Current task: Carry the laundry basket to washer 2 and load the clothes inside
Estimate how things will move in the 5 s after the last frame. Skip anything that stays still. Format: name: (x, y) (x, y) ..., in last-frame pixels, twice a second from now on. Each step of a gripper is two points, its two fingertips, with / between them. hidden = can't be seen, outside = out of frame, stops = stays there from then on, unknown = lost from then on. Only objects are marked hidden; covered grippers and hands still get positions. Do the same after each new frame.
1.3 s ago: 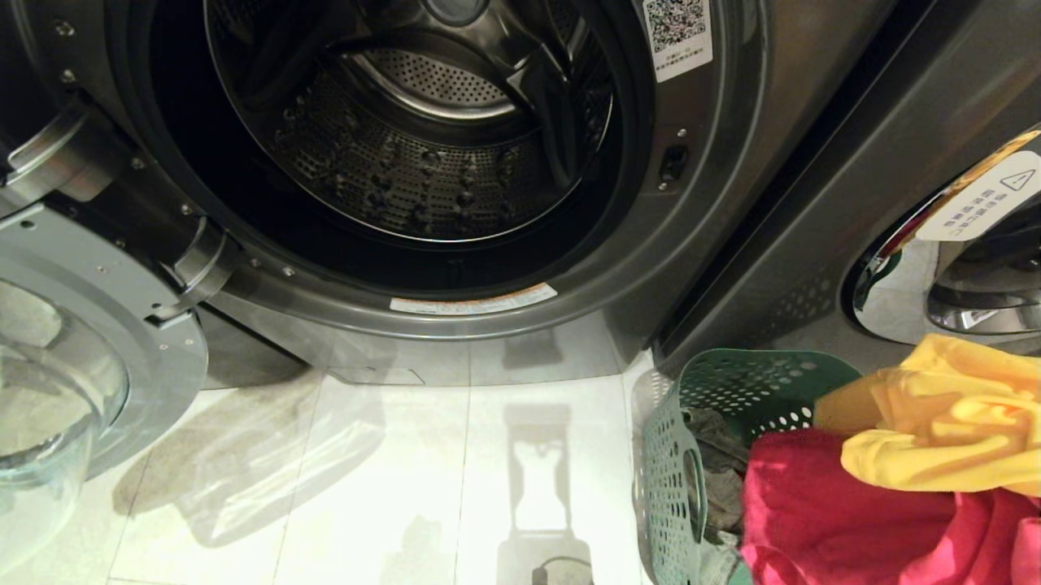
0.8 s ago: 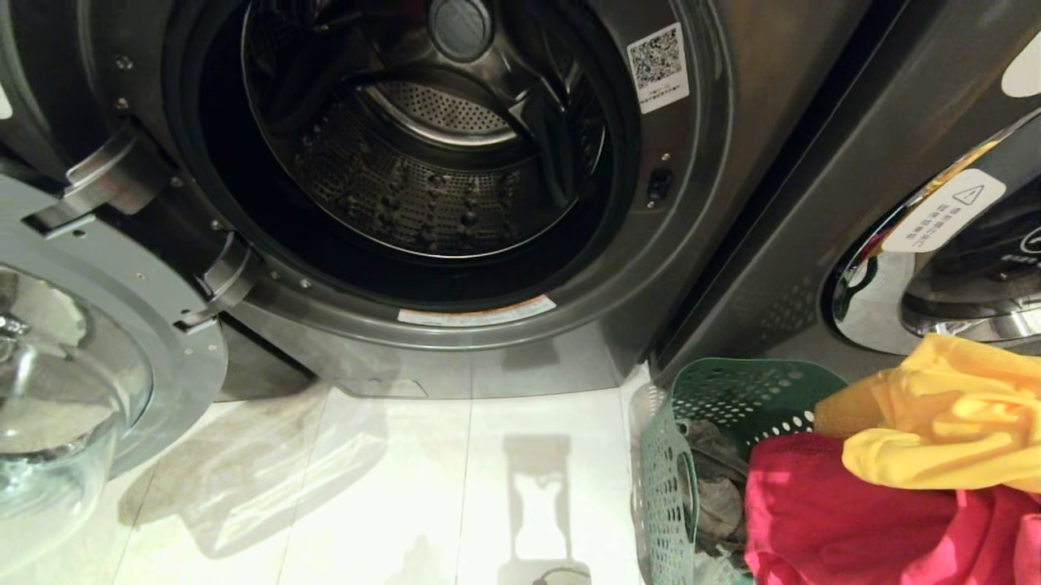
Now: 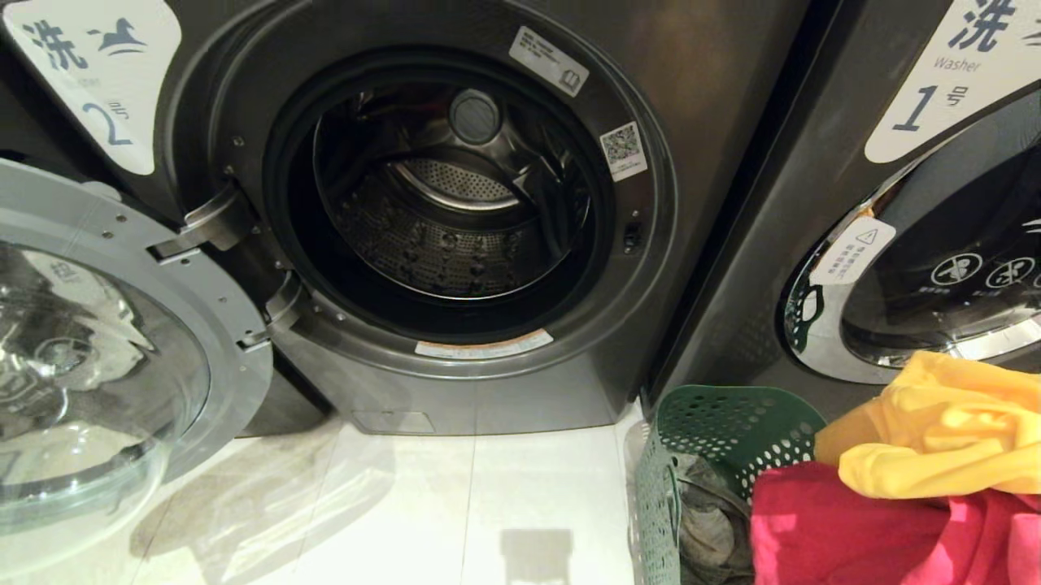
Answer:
red garment: (891, 531) (893, 536) (894, 541) (895, 545) (892, 548) (894, 549) (893, 550) (891, 552) (920, 554) (910, 555) (894, 550)
yellow garment: (947, 429) (945, 436) (944, 442) (943, 448) (941, 457) (939, 461) (939, 462) (939, 463) (943, 472) (940, 477) (936, 469)
green laundry basket: (751, 492) (750, 495) (748, 497) (747, 499) (774, 499) (815, 499) (833, 500) (839, 502) (881, 525) hidden hidden
gray garment: (708, 523) (707, 527) (706, 531) (707, 534) (731, 533) (768, 535) (783, 538) (787, 541) hidden hidden hidden

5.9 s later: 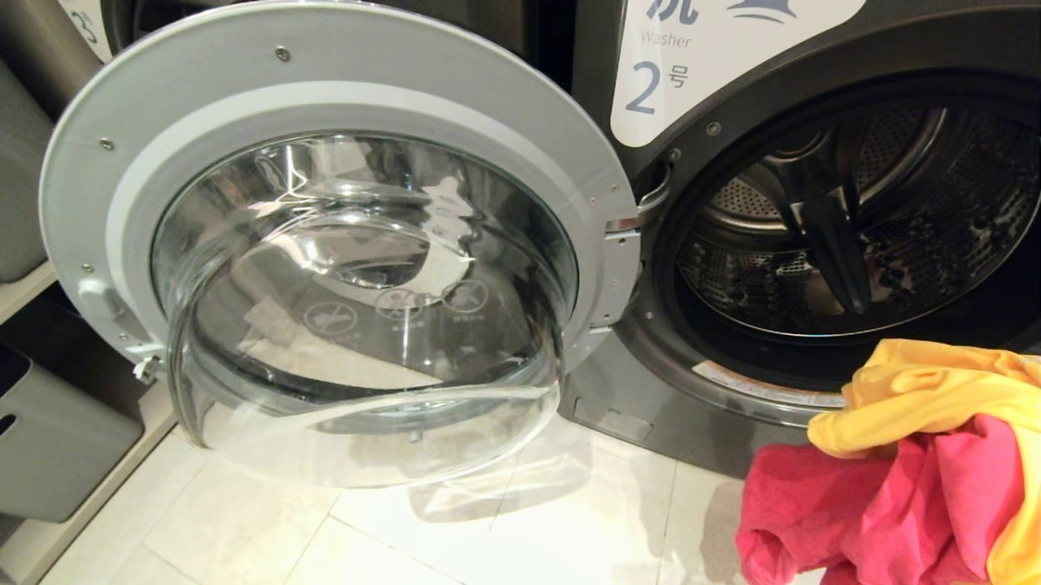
red garment: (878, 507) (852, 481) (829, 441) (802, 393) (797, 364) (803, 339) (806, 311) (822, 290) (823, 280) (814, 284) (812, 279)
yellow garment: (952, 422) (945, 425) (932, 397) (890, 337) (857, 290) (852, 251) (855, 205) (875, 167) (882, 153) (852, 169) (843, 161)
robot's right gripper: outside outside (999, 383)/(1007, 381) (930, 311)/(937, 311) (883, 255)/(890, 255) (864, 195)/(872, 195) (876, 135)/(884, 135) (919, 85)/(928, 85) (920, 79)/(929, 79) (874, 131)/(882, 131) (875, 113)/(882, 112)

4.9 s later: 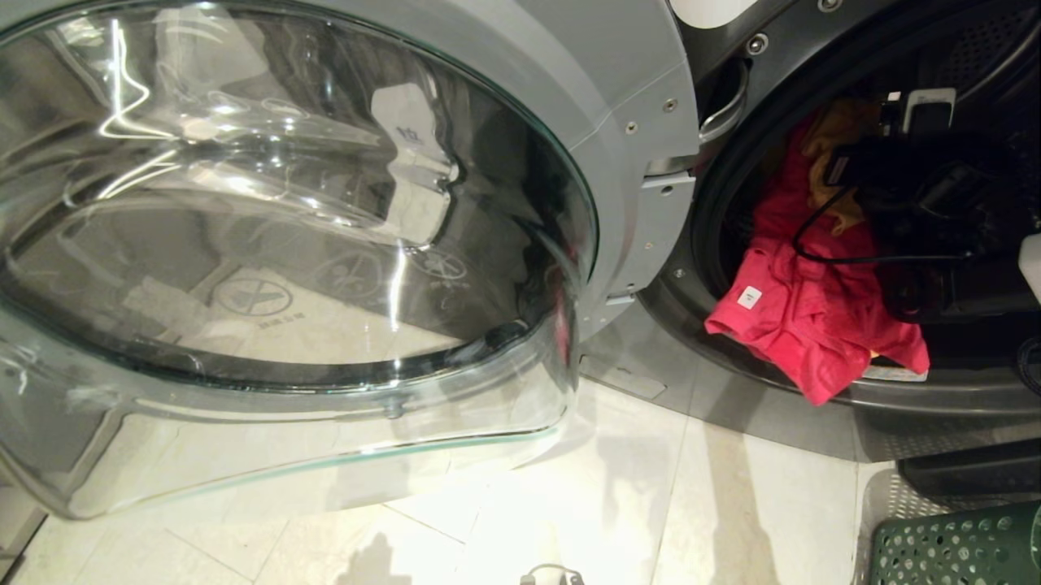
red garment: (812, 284) (812, 244) (807, 227) (799, 227) (793, 233) (791, 236) (794, 238) (797, 239) (797, 239) (793, 242) (776, 257)
yellow garment: (843, 163) (846, 150) (844, 147) (833, 161) (818, 182) (810, 195) (811, 198) (812, 200) (812, 200) (809, 204) (793, 225)
robot's right gripper: (872, 121)/(880, 121) (890, 72)/(897, 72) (912, 43)/(920, 43) (855, 89)/(905, 87) (803, 165)/(870, 160) (801, 189)/(877, 189) (807, 229)/(894, 229) (832, 301)/(930, 300) (915, 357)/(970, 355) (985, 345)/(989, 345) (992, 333)/(996, 332)

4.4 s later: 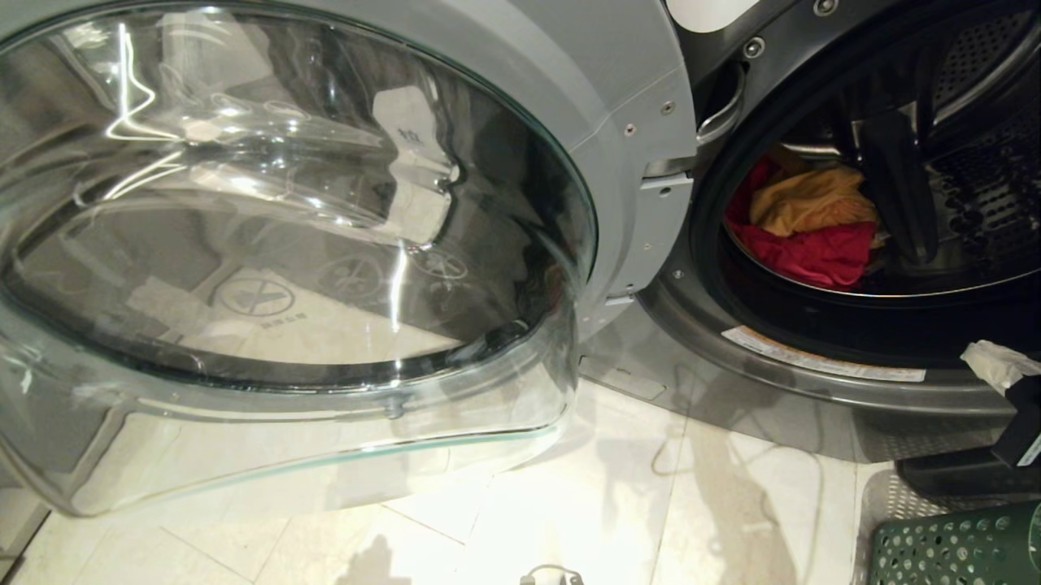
red garment: (797, 239) (779, 254) (762, 269) (741, 293) (727, 318) (688, 316) (645, 309) (601, 302) (531, 301) (464, 301) (429, 302)
yellow garment: (812, 200) (796, 220) (781, 241) (759, 269) (742, 297) (703, 296) (660, 290) (615, 284) (548, 283) (482, 281) (447, 281)
green laundry basket: (960, 549) (961, 552) (963, 555) (966, 556) (972, 559) (950, 547) (924, 534) (895, 521) (834, 505) (772, 491) (725, 488)
gray garment: hidden hidden hidden hidden hidden hidden hidden (845, 558) (788, 541) (732, 525) (686, 522)
robot's right gripper: (978, 349)/(982, 349) (993, 337)/(997, 337) (984, 323)/(989, 323) (970, 331)/(974, 331) (962, 329)/(967, 329) (951, 332)/(955, 332) (951, 334)/(955, 334) (951, 334)/(955, 333) (951, 333)/(955, 332) (949, 337)/(953, 336) (922, 345)/(926, 345)

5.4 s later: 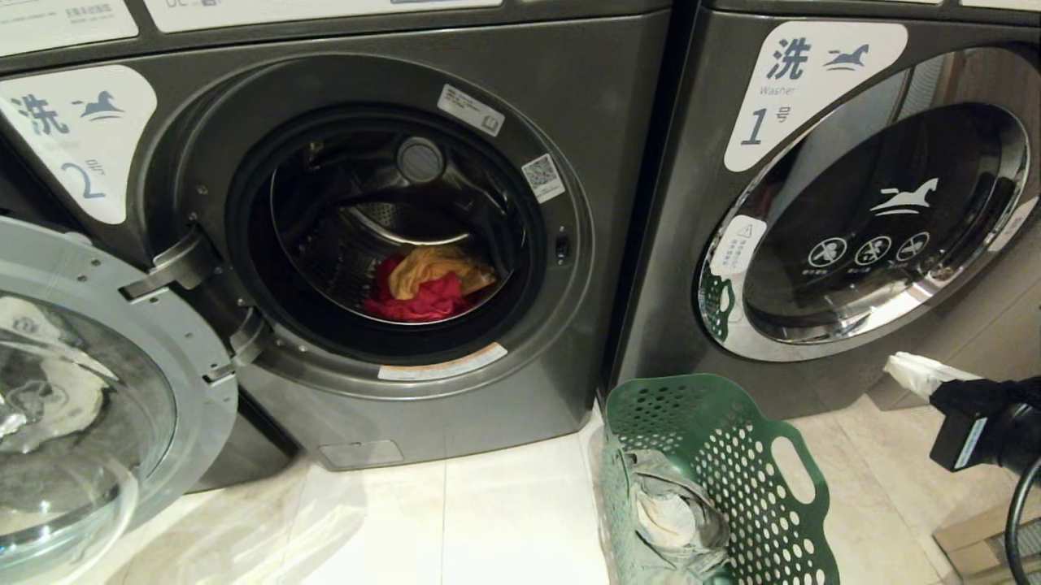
red garment: (416, 294) (407, 267) (394, 237) (382, 209) (375, 194) (367, 180) (361, 167) stops
yellow garment: (438, 271) (430, 241) (418, 205) (406, 169) (400, 152) (393, 134) (387, 119) stops
green laundry basket: (716, 484) (726, 474) (735, 464) (744, 455) (750, 451) (756, 447) (761, 444) (762, 444) (770, 444) stops
gray garment: (675, 517) (678, 502) (684, 484) (690, 468) (692, 461) (694, 455) stops
robot's right gripper: (894, 360)/(897, 359) (828, 412)/(831, 411) (775, 452)/(777, 451) (755, 441)/(757, 440) (752, 441)/(755, 441) (757, 445)/(759, 445) (739, 437)/(765, 437) (714, 435)/(758, 429) (698, 425)/(744, 416) (693, 439)/(739, 429) (698, 461)/(744, 451)

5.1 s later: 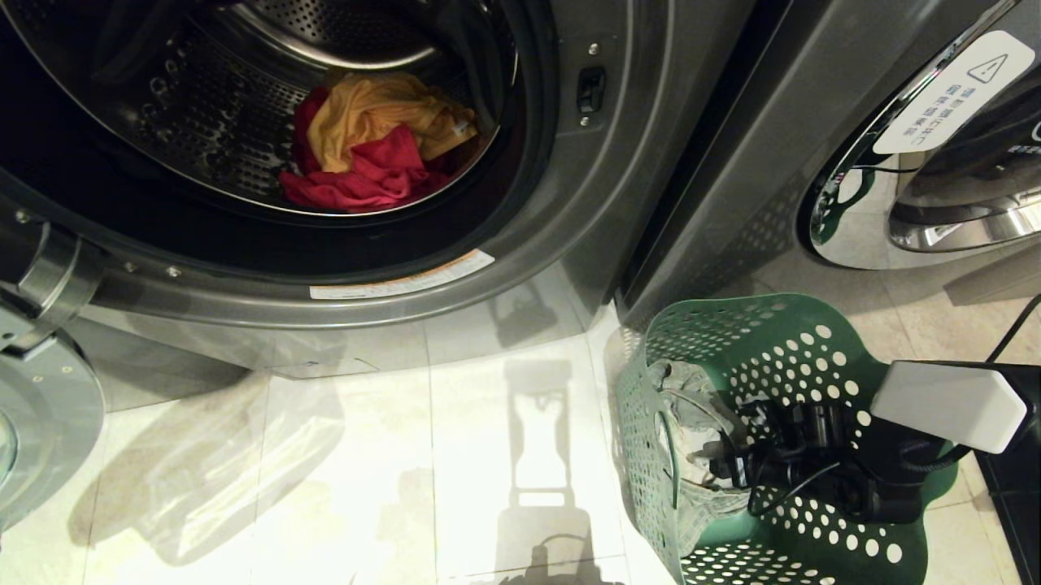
gray garment: (699, 450) (699, 450) (701, 450) (708, 449) (714, 449) stops
robot's right gripper: (699, 462)/(744, 452) (698, 466)/(742, 454) (701, 483)/(742, 462) (709, 503)/(751, 480) (709, 498)/(749, 476) (708, 507)/(745, 483) (712, 519)/(750, 490) (723, 518)/(748, 498) (740, 525)/(742, 524) (737, 506)/(738, 505) (739, 475)/(741, 474)

